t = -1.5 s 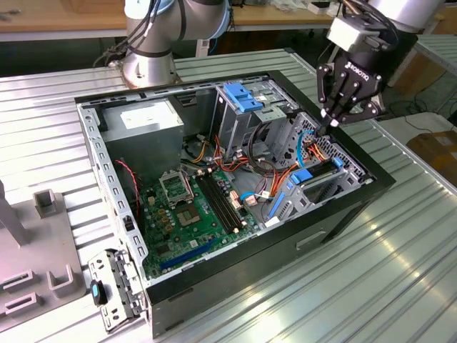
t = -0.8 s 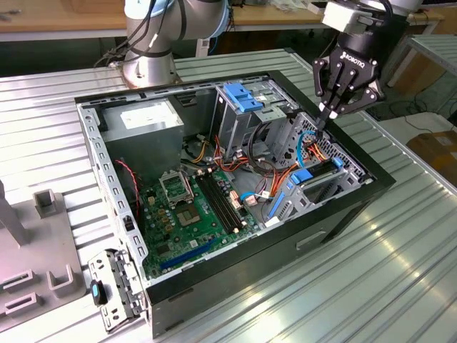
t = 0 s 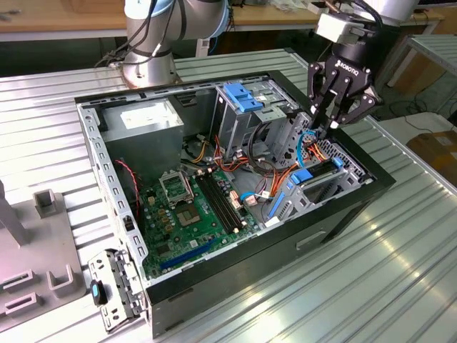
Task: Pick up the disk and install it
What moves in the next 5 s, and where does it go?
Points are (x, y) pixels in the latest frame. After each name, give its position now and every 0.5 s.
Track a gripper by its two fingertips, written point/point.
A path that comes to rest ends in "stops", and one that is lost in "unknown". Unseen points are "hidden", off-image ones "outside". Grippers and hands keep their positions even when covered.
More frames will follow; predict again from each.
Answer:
gripper: (319, 130)/(324, 134) (315, 128)/(326, 136) (319, 132)/(322, 134) (319, 133)/(322, 135) (321, 137)/(324, 140) (328, 147)/(330, 149) (326, 148)/(329, 150) (327, 150)/(330, 153) (325, 153)/(327, 155) (323, 155)/(326, 158) (323, 157)/(326, 160)

